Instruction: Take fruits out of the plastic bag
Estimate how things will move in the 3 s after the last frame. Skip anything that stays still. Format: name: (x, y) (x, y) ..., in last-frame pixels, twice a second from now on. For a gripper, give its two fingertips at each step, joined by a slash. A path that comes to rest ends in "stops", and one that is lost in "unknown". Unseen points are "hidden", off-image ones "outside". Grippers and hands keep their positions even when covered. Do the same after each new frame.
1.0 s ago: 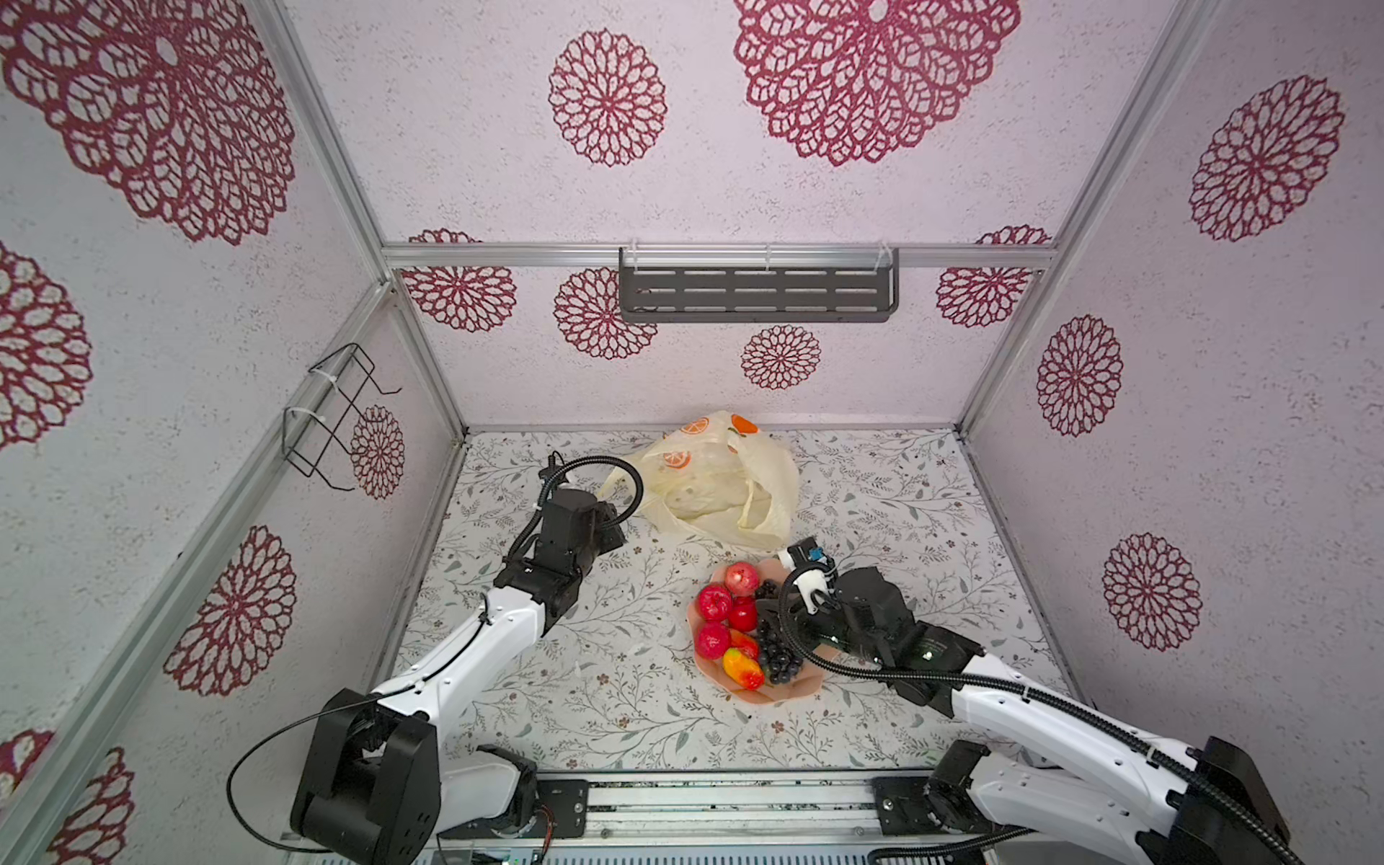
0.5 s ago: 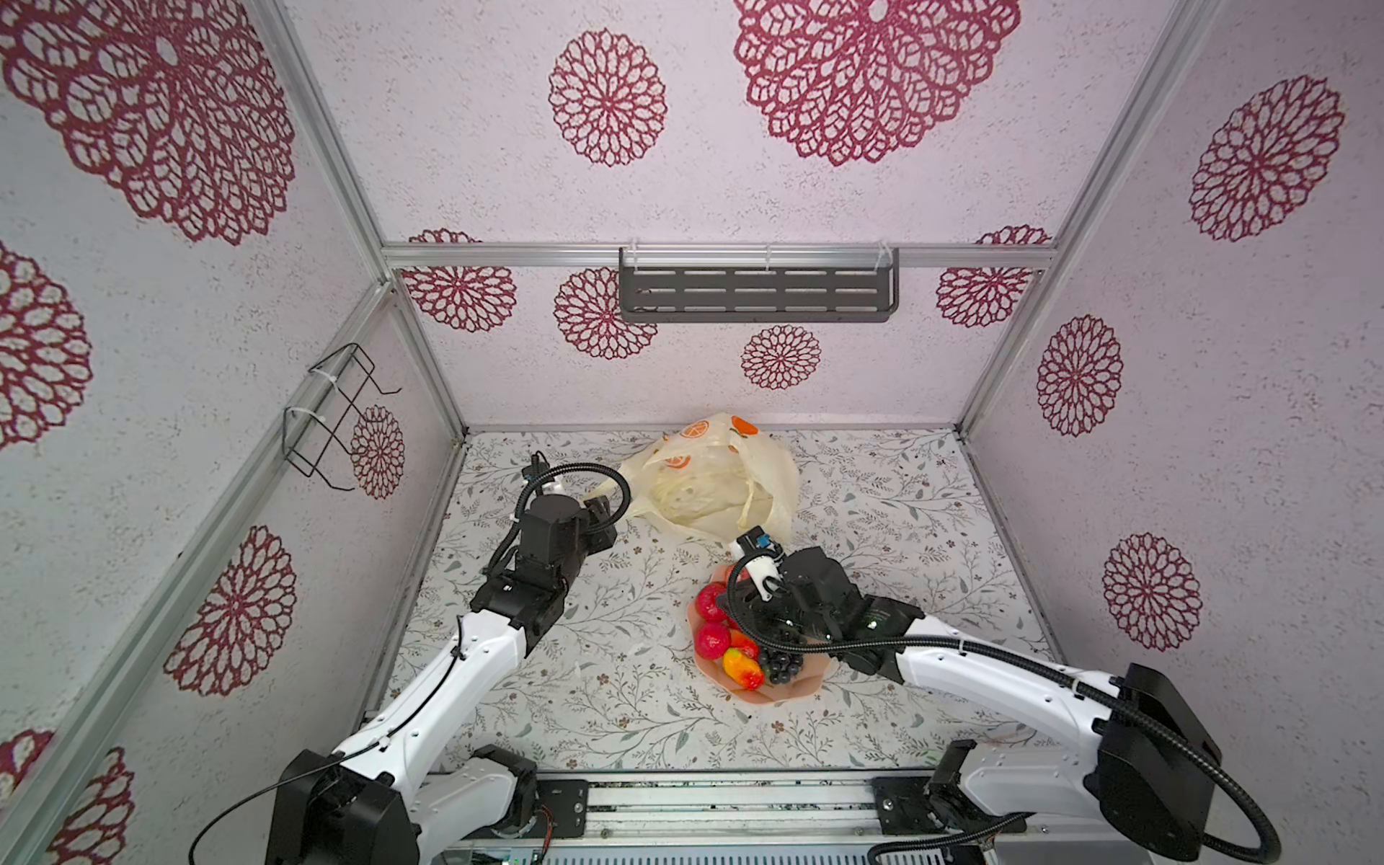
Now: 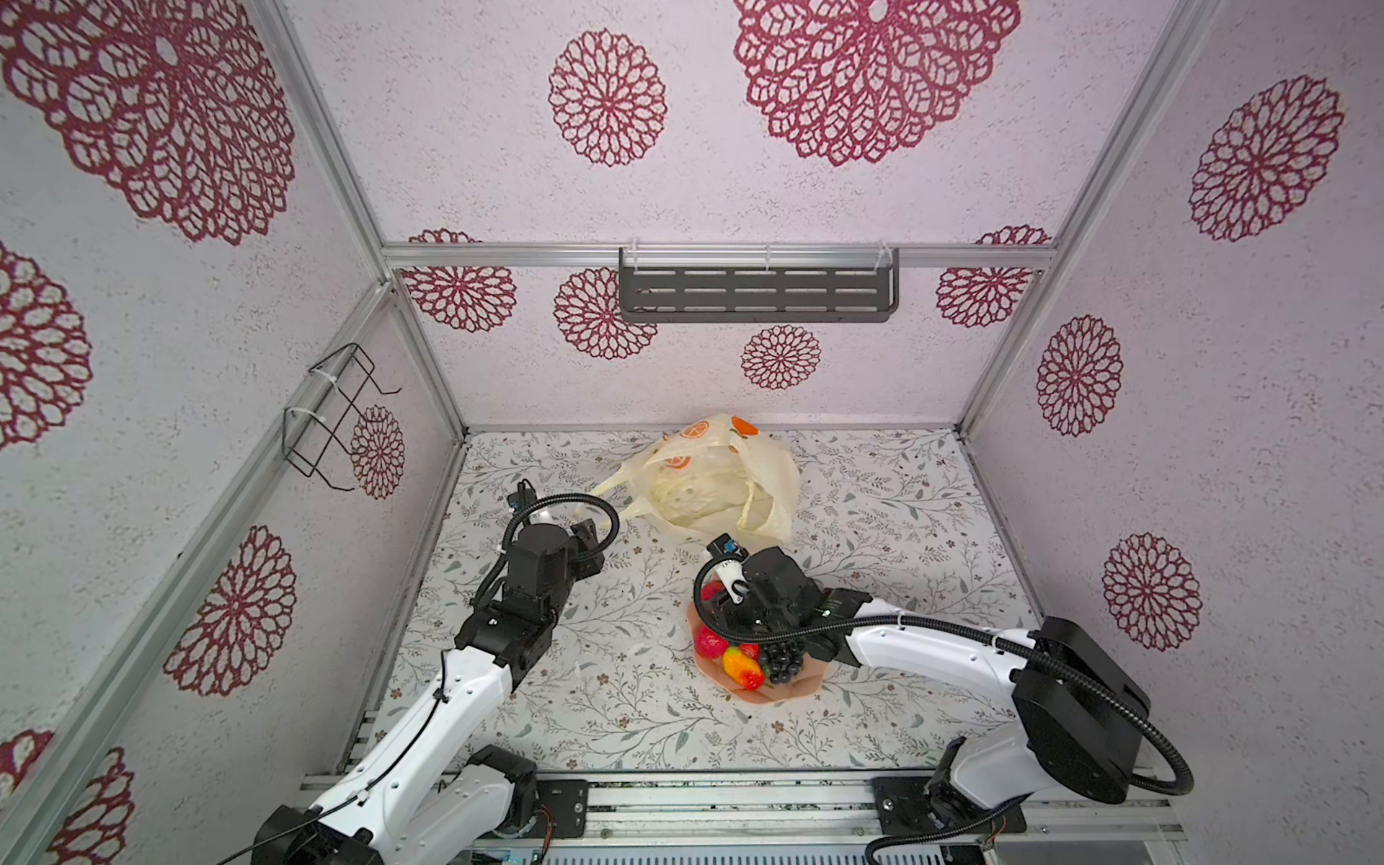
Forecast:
robot's left gripper: (561, 534)/(591, 523) (554, 551)/(583, 539) (477, 539)/(522, 517) (430, 596)/(479, 565) (470, 555)/(522, 541) (464, 534)/(517, 516) (462, 541)/(514, 522)
robot's right gripper: (701, 610)/(716, 599) (702, 616)/(718, 606) (744, 530)/(779, 516) (882, 561)/(932, 560) (896, 555)/(946, 558) (898, 545)/(954, 553) (891, 545)/(946, 551)

